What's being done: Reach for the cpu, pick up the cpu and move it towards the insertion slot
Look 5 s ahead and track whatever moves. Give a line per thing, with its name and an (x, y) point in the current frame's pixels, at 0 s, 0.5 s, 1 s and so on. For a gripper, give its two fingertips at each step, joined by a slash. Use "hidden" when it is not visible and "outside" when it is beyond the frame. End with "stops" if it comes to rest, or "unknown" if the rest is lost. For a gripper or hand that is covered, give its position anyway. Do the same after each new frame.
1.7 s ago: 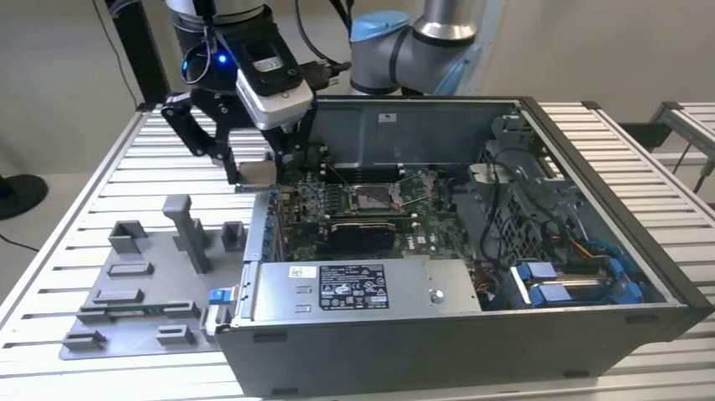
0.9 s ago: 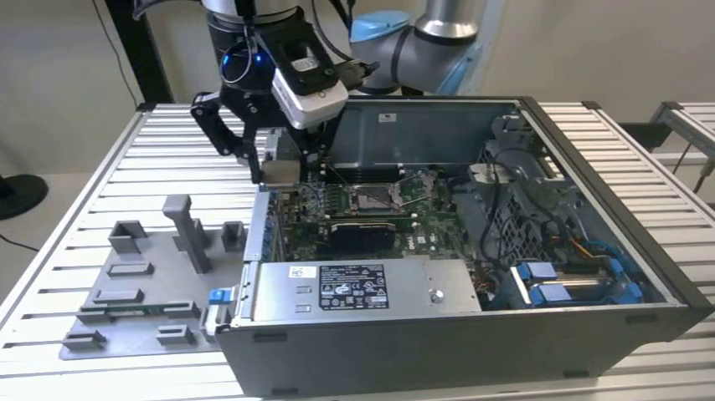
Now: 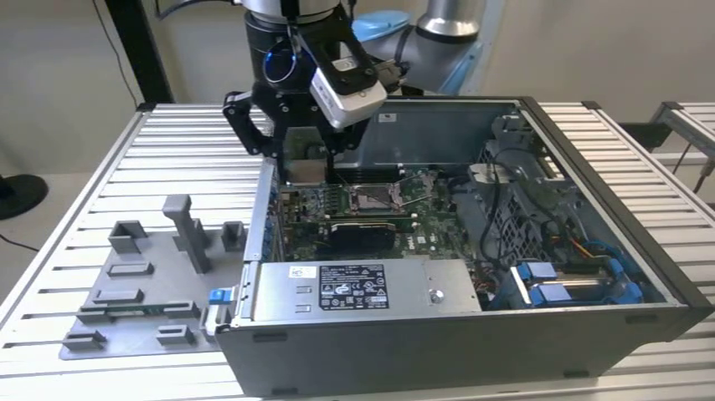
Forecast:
square metallic CPU chip: (306, 173) (320, 172) (335, 172) (349, 172) (363, 171) (376, 170) (388, 169) stops
black two-finger gripper: (283, 180)/(330, 179) (296, 180)/(343, 179) (312, 179)/(358, 179) (326, 179)/(372, 178) (339, 179)/(386, 178) (354, 179)/(400, 177) (366, 178)/(411, 176) stops

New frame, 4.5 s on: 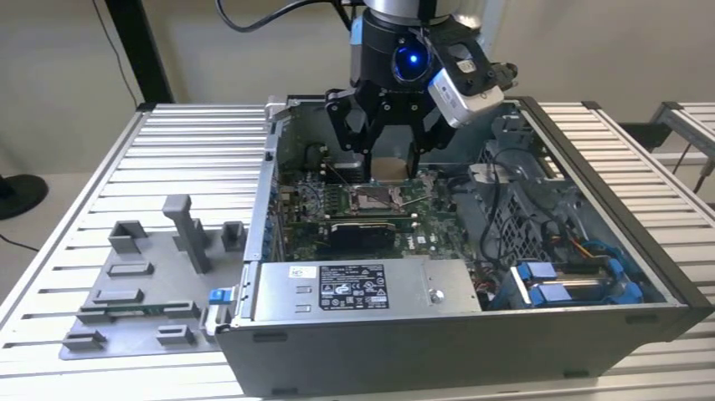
square metallic CPU chip: (389, 169) (388, 166) (387, 162) (385, 157) (384, 152) (382, 147) (381, 143) (380, 139) (380, 136) stops
black two-finger gripper: (366, 178)/(412, 176) (365, 175)/(410, 172) (364, 171)/(408, 169) (363, 165)/(407, 164) (363, 159)/(405, 158) (361, 154)/(403, 154) (361, 150)/(401, 150) (361, 146)/(400, 145) (361, 143)/(400, 142) (360, 140)/(399, 139) (361, 137)/(399, 137)

